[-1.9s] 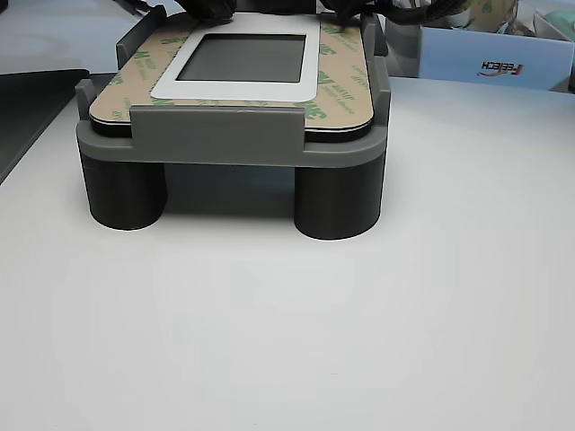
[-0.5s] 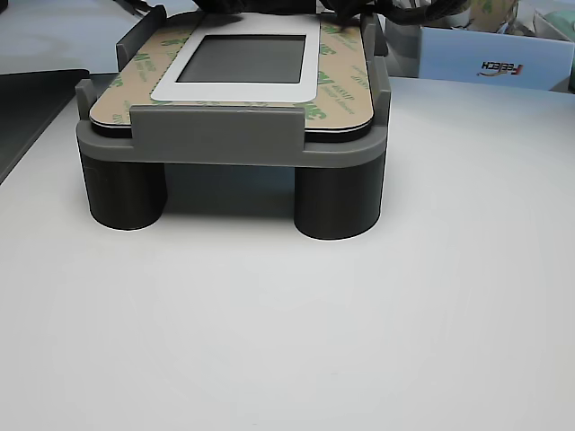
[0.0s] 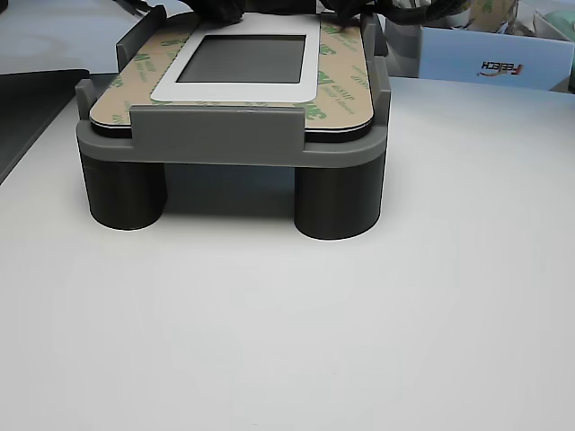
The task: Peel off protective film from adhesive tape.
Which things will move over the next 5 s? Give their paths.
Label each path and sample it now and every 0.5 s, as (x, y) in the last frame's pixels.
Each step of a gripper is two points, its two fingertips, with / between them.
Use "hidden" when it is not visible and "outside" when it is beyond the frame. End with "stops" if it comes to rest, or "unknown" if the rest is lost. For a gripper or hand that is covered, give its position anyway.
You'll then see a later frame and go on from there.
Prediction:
left gripper: (222, 23)/(236, 22) (216, 23)/(230, 21) (211, 21)/(224, 20) (208, 15)/(223, 14) (204, 13)/(220, 13) (199, 18)/(215, 17) (198, 22)/(213, 20) (200, 24)/(215, 22) (204, 25)/(219, 23) (208, 26)/(223, 24) outside

